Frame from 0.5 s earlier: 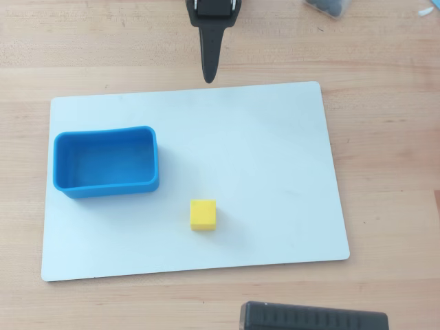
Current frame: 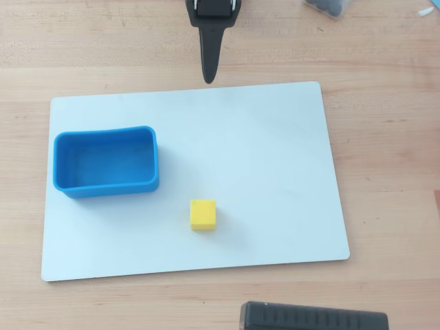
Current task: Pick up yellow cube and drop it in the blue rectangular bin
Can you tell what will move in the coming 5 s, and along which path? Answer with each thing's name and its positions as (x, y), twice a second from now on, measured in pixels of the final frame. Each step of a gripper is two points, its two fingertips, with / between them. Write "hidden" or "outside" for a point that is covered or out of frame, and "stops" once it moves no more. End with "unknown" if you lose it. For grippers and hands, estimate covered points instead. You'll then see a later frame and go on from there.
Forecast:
yellow cube: (203, 214) (203, 214) (203, 214) (203, 214) (203, 214) (203, 214) (203, 214) (203, 214) (203, 211) (203, 203) (202, 202)
gripper: (208, 87)/(208, 87) (208, 90)/(208, 90) (207, 121)/(207, 121) (201, 201)/(201, 201) (218, 238)/(218, 238) (211, 224)/(211, 220) (198, 206)/(203, 183) (199, 206)/(204, 179) (204, 206)/(209, 179) (205, 205)/(208, 185) (204, 210)/(207, 195)

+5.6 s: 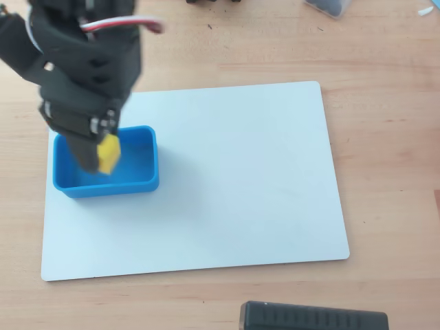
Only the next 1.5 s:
yellow cube: (104, 154) (88, 166) (79, 173) (79, 173)
gripper: (101, 163)/(111, 150) (90, 146)/(104, 131) (168, 123)/(174, 111) (210, 95)/(210, 95)

